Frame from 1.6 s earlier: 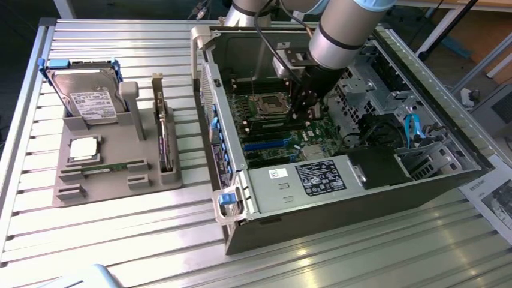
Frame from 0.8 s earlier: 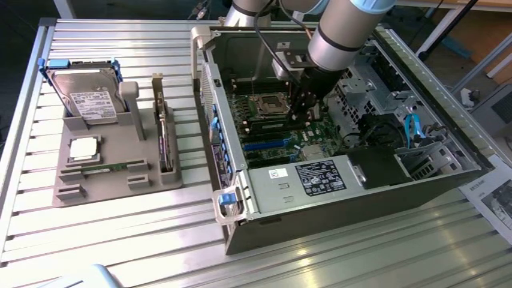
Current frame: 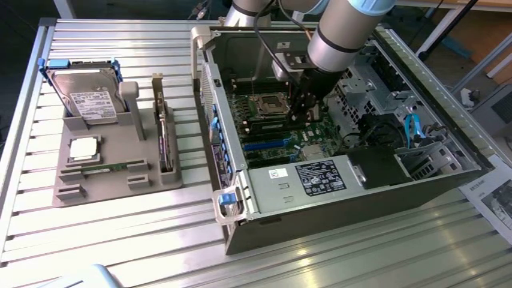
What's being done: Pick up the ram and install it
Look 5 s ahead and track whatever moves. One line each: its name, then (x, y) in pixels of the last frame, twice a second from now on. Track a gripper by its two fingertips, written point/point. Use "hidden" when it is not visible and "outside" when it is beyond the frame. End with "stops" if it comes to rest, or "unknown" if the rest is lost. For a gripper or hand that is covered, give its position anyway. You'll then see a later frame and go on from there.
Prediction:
black robot gripper: (292, 124)/(291, 121) (292, 124)/(291, 121) (292, 124)/(291, 121) (293, 122)/(292, 119) (295, 120)/(294, 117) (296, 118)/(296, 115) (298, 115)/(297, 112) (300, 111)/(300, 108) (303, 107)/(302, 104) (305, 103)/(304, 100) (307, 99)/(306, 96)

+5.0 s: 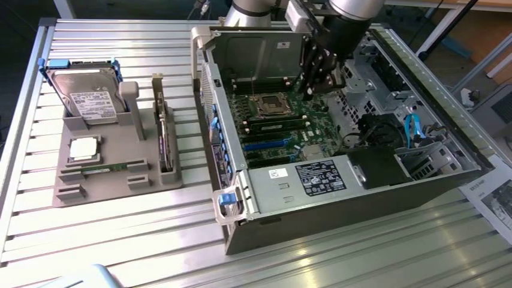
black robot gripper: (307, 99)/(306, 96) (309, 96)/(308, 93) (311, 93)/(310, 90) (312, 90)/(311, 87) (312, 90)/(311, 87) (311, 90)/(310, 87) (310, 90)/(310, 87) (310, 90)/(310, 87) (313, 90)/(312, 86) (317, 88)/(316, 85) (323, 88)/(323, 85)

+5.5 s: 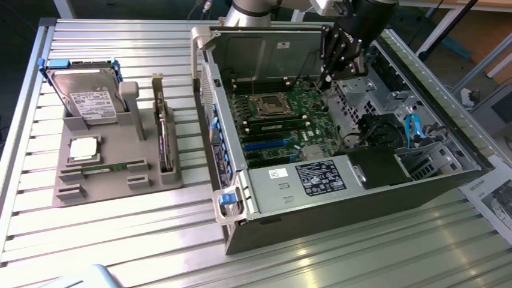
black robot gripper: (324, 89)/(323, 86) (322, 93)/(321, 90) (320, 96)/(320, 93) (319, 98)/(318, 95) (316, 104)/(316, 100) (314, 108)/(313, 105) (312, 111)/(311, 108) (310, 114)/(309, 111) (308, 117)/(308, 114) stops

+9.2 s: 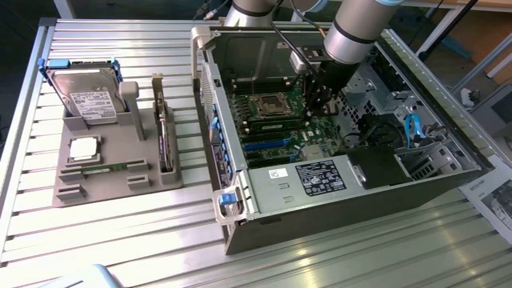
black robot gripper: (306, 121)/(305, 118) (306, 120)/(305, 117) (306, 119)/(306, 116) (307, 118)/(306, 115) (306, 118)/(305, 114) (302, 118)/(301, 115) (297, 119)/(296, 115) (292, 119)/(292, 116) (288, 119)/(288, 116) (286, 120)/(285, 117) (283, 121)/(282, 117)

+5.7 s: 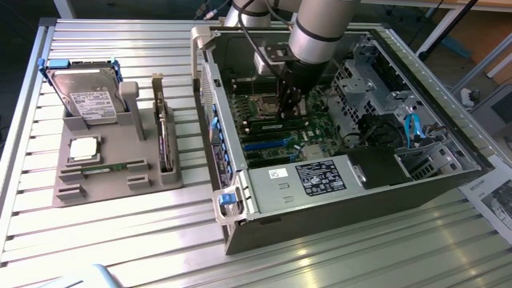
black robot gripper: (281, 122)/(280, 118) (281, 122)/(280, 119) (281, 123)/(280, 120) (281, 123)/(280, 120) (281, 123)/(280, 120) (281, 122)/(280, 119) (282, 120)/(281, 117) (283, 118)/(282, 115) (279, 117)/(278, 114) (273, 118)/(272, 115) (266, 119)/(265, 116)

